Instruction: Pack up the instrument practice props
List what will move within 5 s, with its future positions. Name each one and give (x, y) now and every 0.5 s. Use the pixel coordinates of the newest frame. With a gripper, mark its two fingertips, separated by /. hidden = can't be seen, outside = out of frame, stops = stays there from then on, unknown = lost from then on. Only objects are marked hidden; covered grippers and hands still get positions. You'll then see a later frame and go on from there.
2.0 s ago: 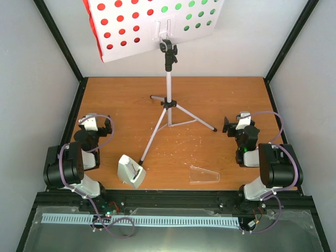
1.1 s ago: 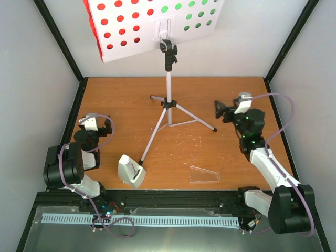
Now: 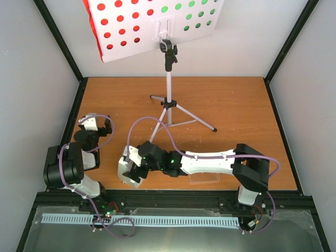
white metronome: (131, 172) (133, 171) (151, 161) (170, 152) (172, 149) (172, 149) (172, 149) (173, 149) (177, 148) stops
robot's left gripper: (90, 116)/(109, 116) (89, 116)/(108, 116) (78, 106)/(96, 100) (112, 116)/(124, 112) (138, 133)/(148, 131) (154, 146)/(162, 146) (162, 146)/(169, 146) (164, 141)/(171, 144) (169, 141)/(175, 146) (166, 133)/(174, 142) (157, 101)/(166, 113)
robot's right gripper: (123, 175)/(131, 154) (125, 172)/(130, 160) (153, 157)/(163, 147) (165, 145)/(176, 139) (161, 142)/(178, 135) (191, 123)/(206, 121) (192, 142)/(203, 142) (197, 141)/(210, 142) (191, 145)/(203, 143) (190, 144)/(202, 135) (173, 142)/(180, 127)

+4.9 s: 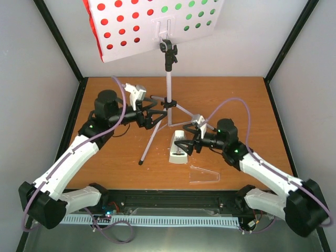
white metronome: (178, 148) (178, 150) (176, 159) stops
robot's left gripper: (157, 102)/(166, 114) (159, 106)/(168, 119) (158, 106)/(168, 119) (153, 104)/(165, 116) (131, 96)/(148, 102) (129, 95)/(147, 102) (129, 96)/(147, 102) (132, 98)/(149, 105) (136, 99)/(151, 108) (139, 100)/(153, 110) (152, 109)/(163, 117)
robot's right gripper: (175, 142)/(183, 127) (171, 147)/(176, 132) (173, 160)/(178, 144) (170, 160)/(177, 142) (171, 156)/(177, 141) (172, 155)/(177, 143) (174, 154)/(179, 143) (173, 154)/(178, 144) (172, 153)/(176, 142) (171, 152)/(177, 141) (177, 150)/(188, 133)

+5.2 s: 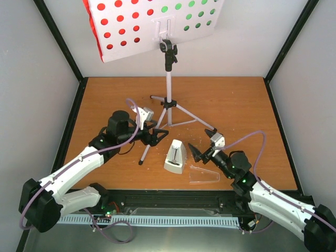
robot's left gripper: (158, 123)/(168, 133) (169, 133)/(179, 146) (170, 143)/(179, 156) (171, 142)/(179, 153) (172, 143)/(178, 152) (172, 144)/(178, 151) (172, 144)/(178, 152) (162, 148)/(172, 161) (162, 158)/(172, 168) (164, 161)/(174, 170) (168, 160)/(176, 170)
robot's right gripper: (189, 143)/(205, 130) (198, 137)/(217, 129) (198, 138)/(217, 130) (198, 137)/(218, 129) (199, 136)/(218, 129) (200, 136)/(219, 129) (200, 136)/(219, 129) (198, 136)/(217, 130) (192, 149)/(205, 150) (187, 153)/(197, 154) (187, 146)/(199, 146)

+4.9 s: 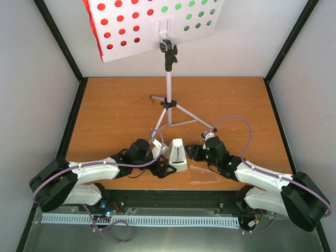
clear plastic metronome cover: (204, 175) (204, 175) (204, 175) (204, 175) (204, 175) (204, 175) (204, 175) (204, 175) (206, 172) (212, 159) (215, 137)
robot's left gripper: (168, 161)/(176, 170) (172, 141)/(179, 152) (203, 155)/(208, 168) (202, 175)/(205, 185) (199, 177)/(201, 186) (198, 177)/(200, 185) (198, 178)/(200, 185) (199, 180)/(200, 183) (198, 180)/(199, 181) (208, 167)/(208, 167) (211, 137)/(212, 138)
robot's right gripper: (186, 147)/(197, 147) (204, 140)/(218, 144) (217, 140)/(234, 147) (224, 136)/(242, 144) (224, 139)/(242, 146) (223, 140)/(241, 148) (223, 139)/(241, 147) (224, 139)/(242, 147) (227, 139)/(244, 148) (228, 131)/(245, 139) (238, 120)/(254, 123)

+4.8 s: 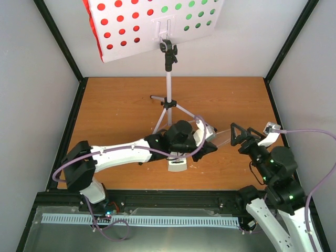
white metronome: (177, 156) (177, 156) (177, 156) (177, 156) (177, 156) (177, 156) (177, 156) (180, 155) (184, 155) stops
clear plastic metronome cover: (217, 139) (210, 132) (205, 128) (205, 128) (205, 131) (204, 136) (203, 142) (203, 145) (204, 147) (204, 148) (201, 152)
robot's left gripper: (216, 147)/(216, 148) (201, 128)/(201, 128) (198, 134)/(198, 134) (198, 134)/(197, 135) (199, 130)/(197, 138) (175, 144)/(181, 155) (165, 163)/(175, 170) (177, 160)/(184, 168) (170, 140)/(178, 148) (175, 130)/(183, 134) (185, 131)/(190, 134)
robot's right gripper: (233, 123)/(249, 128) (217, 123)/(229, 117) (209, 124)/(212, 114) (206, 123)/(208, 116) (205, 126)/(208, 119) (201, 137)/(208, 132) (200, 139)/(207, 135) (203, 138)/(211, 135) (203, 137)/(211, 133) (202, 144)/(211, 140) (198, 150)/(206, 144)

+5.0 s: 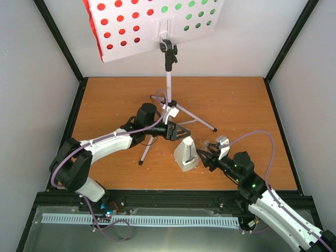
clear plastic metronome cover: (201, 153) (197, 153) (195, 154) (194, 155) stops
robot's left gripper: (185, 131)/(190, 134) (187, 133)/(191, 136) (187, 134)/(191, 137) (187, 135)/(191, 138) (187, 136)/(191, 138) (186, 137)/(190, 139) stops
robot's right gripper: (198, 150)/(206, 144) (194, 152)/(202, 145) (192, 152)/(200, 144) (190, 153)/(199, 146) stops

